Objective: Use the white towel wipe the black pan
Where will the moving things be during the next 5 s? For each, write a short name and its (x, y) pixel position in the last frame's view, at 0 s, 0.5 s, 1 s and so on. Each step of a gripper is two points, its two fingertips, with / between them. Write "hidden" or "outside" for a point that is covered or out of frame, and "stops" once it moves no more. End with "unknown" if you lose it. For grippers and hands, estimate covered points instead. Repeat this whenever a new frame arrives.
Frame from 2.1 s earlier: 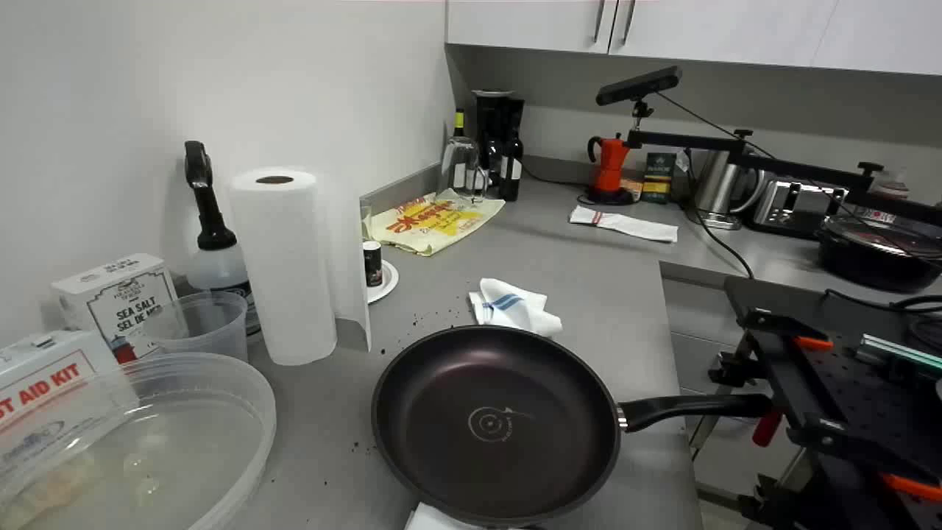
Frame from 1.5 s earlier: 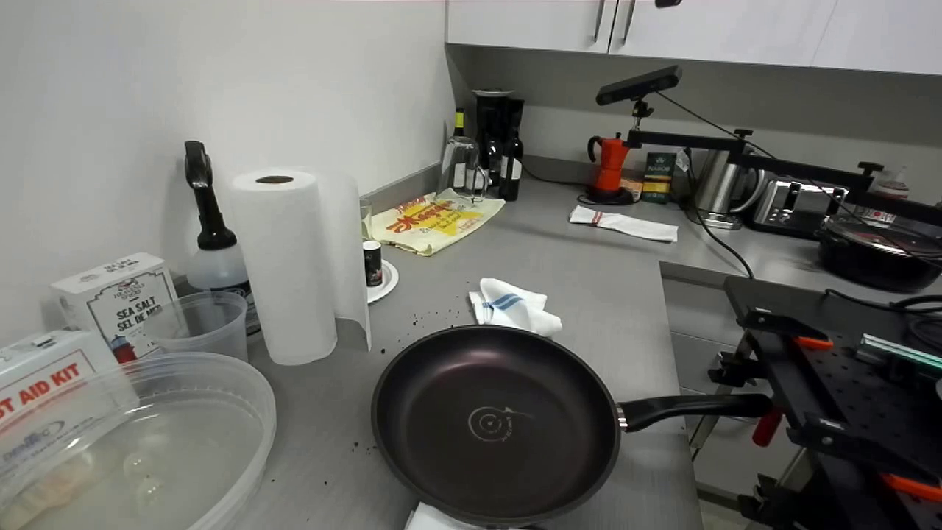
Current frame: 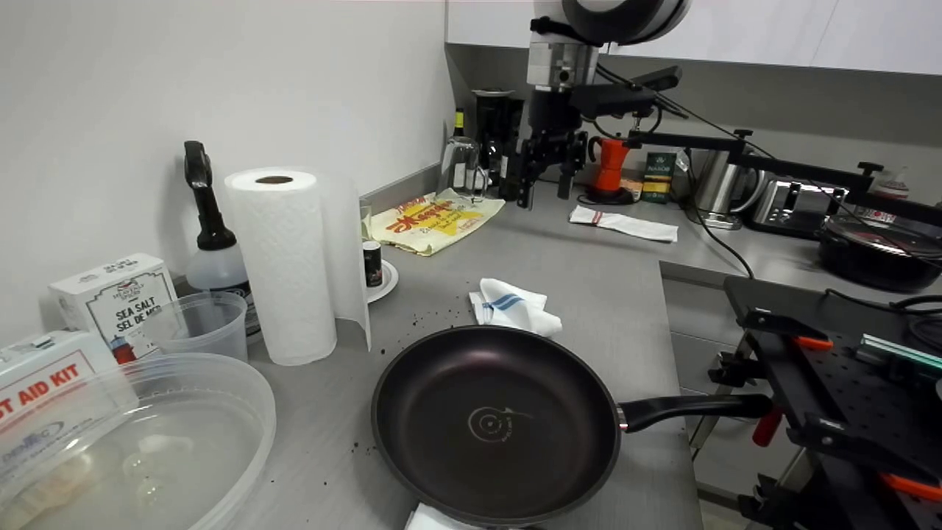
white towel with blue stripes: (514, 311) (514, 311) (514, 311) (514, 311) (514, 311) (513, 312) (509, 311) (504, 286) (497, 256) (485, 212) (475, 220)
gripper: (561, 197)/(526, 209) (555, 230)/(518, 243) (535, 248)/(497, 259) (530, 271)/(493, 282) (537, 290)/(501, 303) (541, 307)/(508, 321) (526, 316)/(514, 322) (520, 311)/(513, 314) (511, 259)/(504, 261) (500, 207)/(492, 209) (489, 222)/(479, 225)

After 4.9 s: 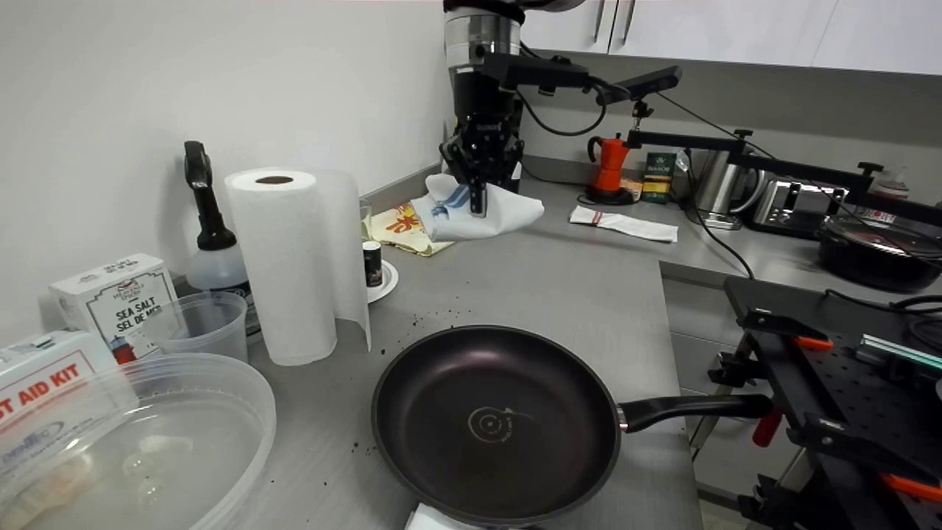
white towel with blue stripes: (474, 209) (480, 250) (508, 293) (524, 327) (535, 358) (537, 375) (533, 362) (535, 357) (537, 361) (536, 370) (533, 388)
gripper: (491, 214)/(482, 216) (498, 251)/(487, 255) (523, 292)/(513, 296) (537, 326)/(528, 331) (550, 353)/(541, 359) (553, 374)/(544, 381) (546, 355)/(538, 362) (551, 349)/(544, 355) (553, 359)/(546, 366) (557, 358)/(549, 365) (551, 380)/(543, 387)

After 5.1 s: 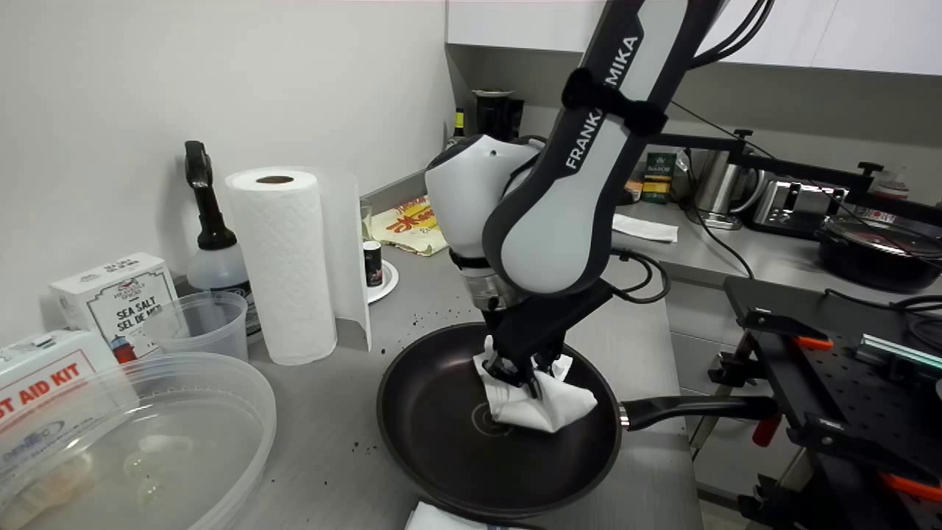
white towel with blue stripes: (533, 390) (501, 425) (481, 456) (471, 467) (475, 465) (481, 466) (483, 470) (491, 468) (505, 452) (520, 414) (532, 382)
gripper: (548, 385)/(539, 392) (518, 417)/(507, 424) (498, 449)/(486, 455) (483, 474)/(469, 480) (491, 464)/(477, 470) (498, 480)/(484, 486) (497, 485)/(483, 490) (510, 482)/(497, 488) (524, 455)/(513, 463) (542, 408)/(533, 416) (550, 384)/(542, 391)

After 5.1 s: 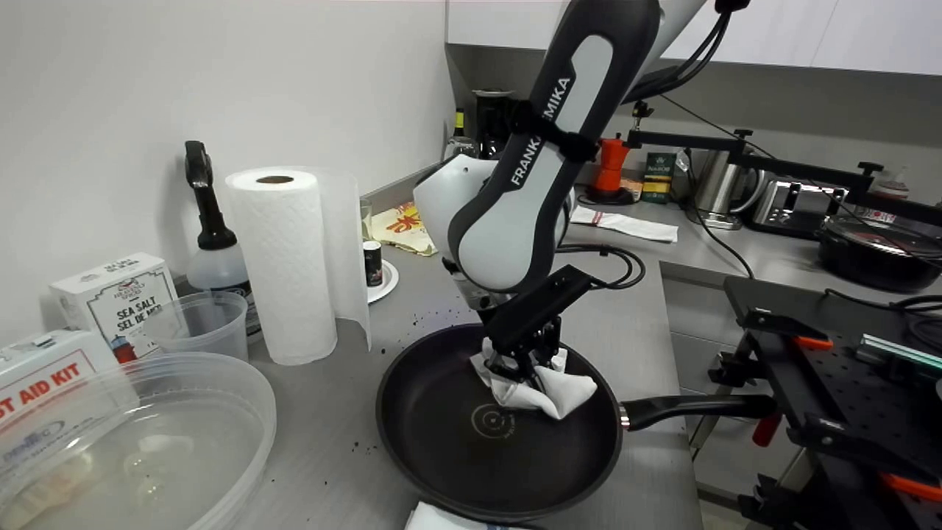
white towel with blue stripes: (533, 380) (535, 359) (523, 333) (515, 274) (542, 234) (557, 266) (548, 300) (531, 307) (525, 299) (525, 285) (524, 270)
black frying pan: (511, 421) (518, 403) stops
gripper: (551, 382)/(543, 389) (556, 357)/(549, 364) (537, 332)/(530, 340) (529, 266)/(520, 271) (561, 235)/(553, 236) (580, 260)/(573, 262) (563, 306)/(557, 308) (543, 319)/(537, 321) (535, 316)/(529, 318) (533, 294)/(526, 295) (537, 272)/(531, 273)

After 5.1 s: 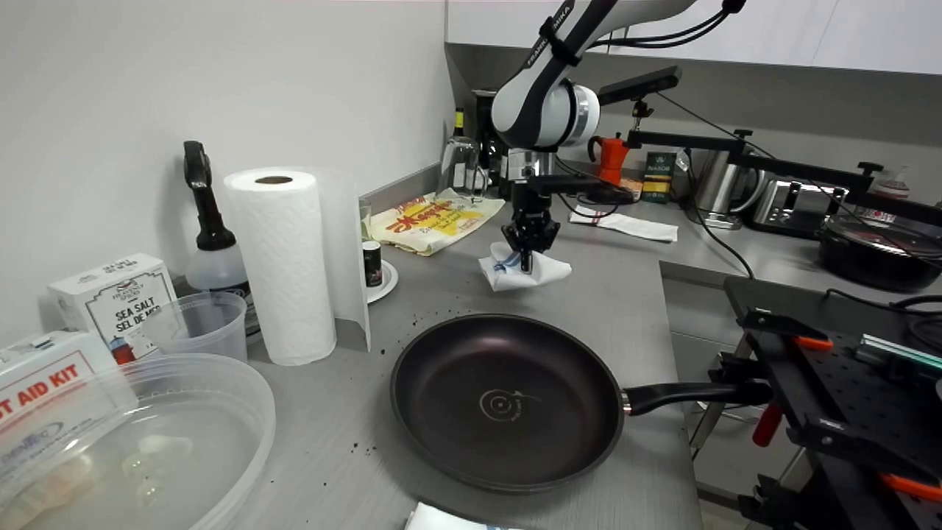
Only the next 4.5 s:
white towel with blue stripes: (524, 268) (527, 273) (530, 303) stops
gripper: (537, 272)/(531, 273) (540, 277)/(533, 278) (555, 277)/(534, 282) (562, 221)/(527, 223) (584, 155)/(551, 147) (583, 95)/(551, 73) (614, 78)/(571, 50) (657, 102)/(639, 79) stops

